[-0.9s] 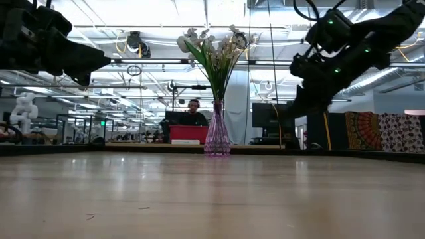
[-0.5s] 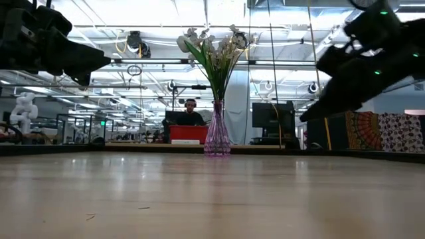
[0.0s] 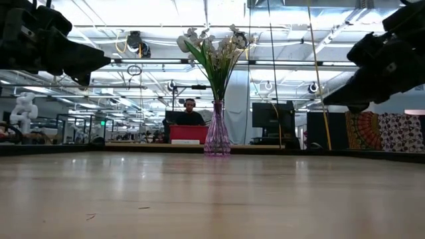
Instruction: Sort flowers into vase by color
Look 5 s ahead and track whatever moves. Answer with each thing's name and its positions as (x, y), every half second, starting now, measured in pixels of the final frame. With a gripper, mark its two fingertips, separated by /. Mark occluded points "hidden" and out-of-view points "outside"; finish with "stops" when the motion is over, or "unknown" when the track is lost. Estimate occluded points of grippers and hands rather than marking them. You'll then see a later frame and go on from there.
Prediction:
robot's right gripper: (321, 99)/(321, 99) (333, 72)/(333, 72) (338, 42)/(338, 42) (338, 59)/(338, 59) stops

